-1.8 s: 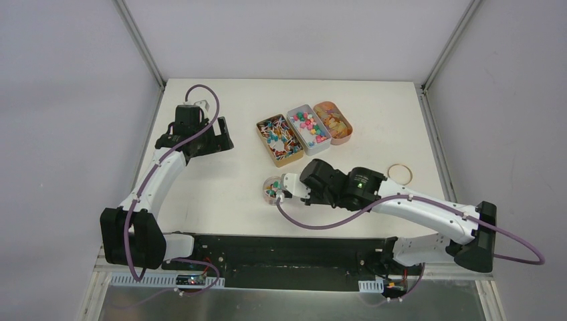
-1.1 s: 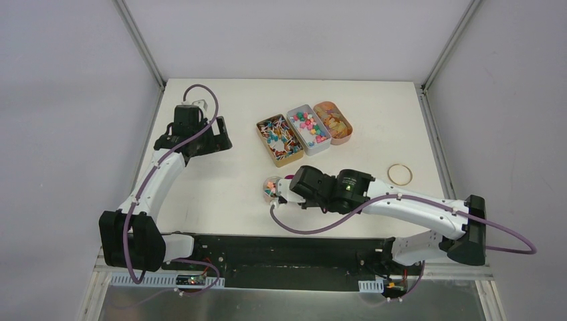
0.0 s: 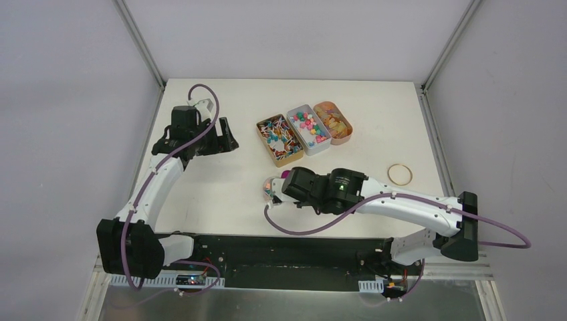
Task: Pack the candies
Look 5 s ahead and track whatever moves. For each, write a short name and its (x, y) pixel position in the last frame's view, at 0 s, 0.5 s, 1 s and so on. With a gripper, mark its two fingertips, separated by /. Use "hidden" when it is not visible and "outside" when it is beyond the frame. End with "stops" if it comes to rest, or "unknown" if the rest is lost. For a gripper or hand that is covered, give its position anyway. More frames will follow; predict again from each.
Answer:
magenta scoop: (294, 181) (282, 164) (272, 151) (278, 151) (300, 140) (312, 129) stops
robot's left gripper: (218, 147)/(238, 144) (237, 142)/(251, 143) (246, 144)/(256, 145) (248, 146)/(257, 146) (239, 144)/(256, 144) (232, 144)/(251, 143) (230, 145)/(250, 144) (229, 145)/(249, 144) (228, 145)/(248, 144) (231, 152)/(248, 147) (243, 151)/(251, 146)
robot's right gripper: (320, 186)/(320, 180) (304, 174)/(305, 167) (291, 163)/(294, 157) (286, 159)/(289, 152) (309, 139)/(313, 134) (324, 132)/(329, 128) (320, 134)/(324, 130) (317, 135)/(321, 131) (317, 142)/(321, 138) stops

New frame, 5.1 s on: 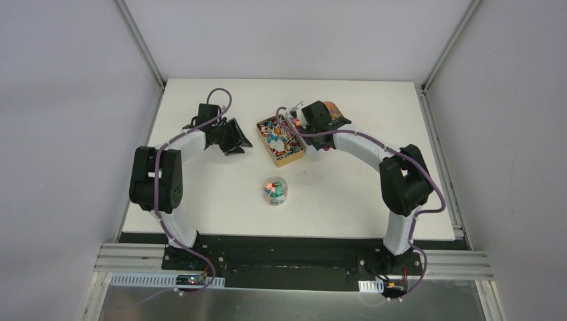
magenta scoop: (312, 131) (311, 129) (307, 127) (308, 125) (311, 123) (314, 120) (312, 129) (294, 163) (299, 180) (299, 185) hidden
robot's left gripper: (245, 150)/(252, 145) (259, 144)/(265, 140) (261, 143)/(266, 140) (261, 143)/(267, 139) (260, 143)/(267, 139) (254, 130)/(264, 124) (241, 120)/(256, 116) (224, 132)/(244, 130) (214, 141)/(238, 138) stops
robot's right gripper: (317, 142)/(321, 139) (317, 141)/(321, 137) (315, 139)/(319, 136) (315, 138)/(319, 136) (321, 139)/(326, 136) (325, 136)/(330, 133) (329, 144)/(333, 140) (316, 175)/(319, 169) (323, 189)/(325, 182) stops

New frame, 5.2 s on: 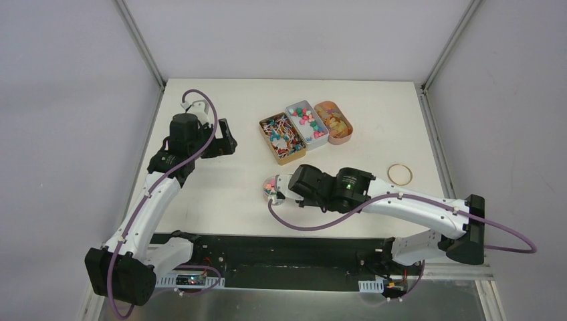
magenta scoop: hidden hidden (335, 161) (346, 157) (360, 152) (366, 150) stops
robot's left gripper: (210, 145)/(236, 142) (206, 145)/(232, 142) (199, 144)/(225, 140) (200, 144)/(227, 140) stops
robot's right gripper: (321, 192)/(322, 185) (325, 185)/(327, 179) (348, 170)/(353, 166) (360, 164)/(366, 162) (365, 159)/(371, 159) (363, 159)/(368, 160) (361, 160)/(366, 161) (362, 160)/(372, 163) (391, 154)/(400, 159) (391, 161)/(397, 164) (389, 165)/(392, 167)

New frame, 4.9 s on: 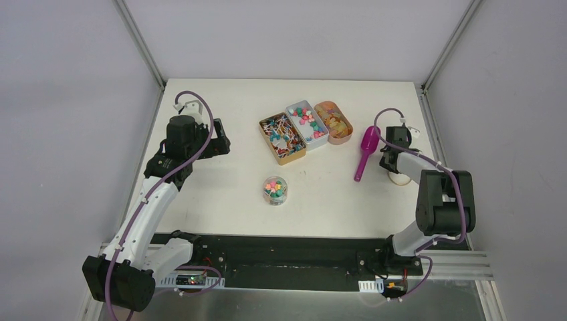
gold jar lid: (400, 174) (400, 172) (401, 171) (388, 166) (352, 156) (309, 155) (289, 157) (271, 159) (265, 158) stops
robot's left gripper: (203, 145)/(228, 141) (204, 145)/(229, 141) (204, 145)/(229, 141) (208, 144)/(233, 142) (231, 137)/(251, 142) (251, 139)/(263, 157) (257, 137)/(267, 161) (259, 139)/(268, 167) (259, 140)/(268, 169) (259, 142)/(268, 170) (261, 144)/(267, 170)
robot's right gripper: (389, 165)/(393, 167) (390, 167)/(391, 167) (392, 167)/(392, 167) (387, 157)/(387, 157) (343, 150)/(343, 150) (306, 151)/(306, 151) (284, 155)/(284, 155) (269, 154)/(269, 154) (263, 153)/(263, 153) stops

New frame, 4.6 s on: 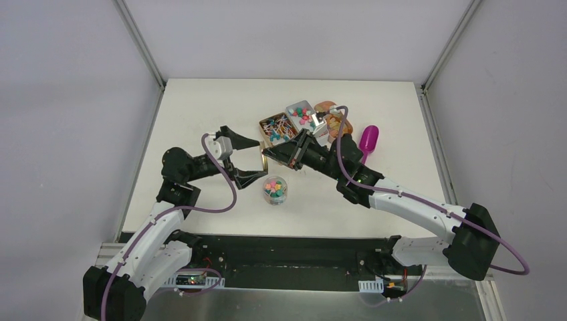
gold jar lid: (263, 157) (267, 156) (271, 155) (275, 153) (269, 158) (266, 159) (265, 157) stops
robot's right gripper: (263, 150)/(263, 150) (264, 151)/(264, 151) (276, 144)/(276, 144) (275, 147)/(275, 147) (267, 156)/(267, 156) (266, 155)/(266, 155) (266, 151)/(266, 151) (267, 148)/(267, 148) (267, 147)/(267, 147) (268, 148)/(268, 148) (274, 147)/(277, 150)

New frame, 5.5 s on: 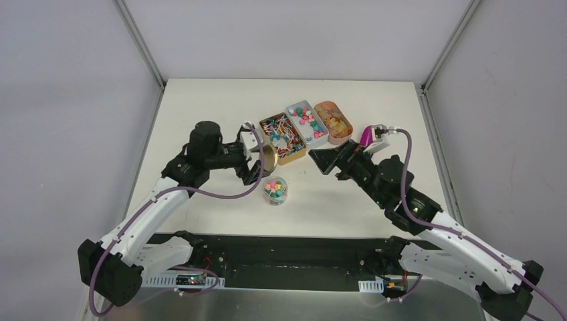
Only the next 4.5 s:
gold jar lid: (268, 159) (279, 176) (277, 181) (276, 185) stops
robot's left gripper: (262, 149)/(271, 171) (270, 168)/(278, 189) (267, 175)/(274, 194) (268, 178)/(276, 197) (269, 176)/(278, 199) (272, 156)/(286, 179) (225, 129)/(253, 133) (234, 157)/(257, 159) (248, 178)/(263, 176) (254, 182)/(266, 181)
robot's right gripper: (311, 151)/(328, 153) (353, 151)/(375, 155) (355, 152)/(379, 156) (356, 152)/(379, 156) (357, 153)/(380, 157) (354, 153)/(377, 158) (339, 160)/(361, 165) (305, 175)/(313, 174) (288, 179)/(293, 178) (284, 179)/(287, 178)

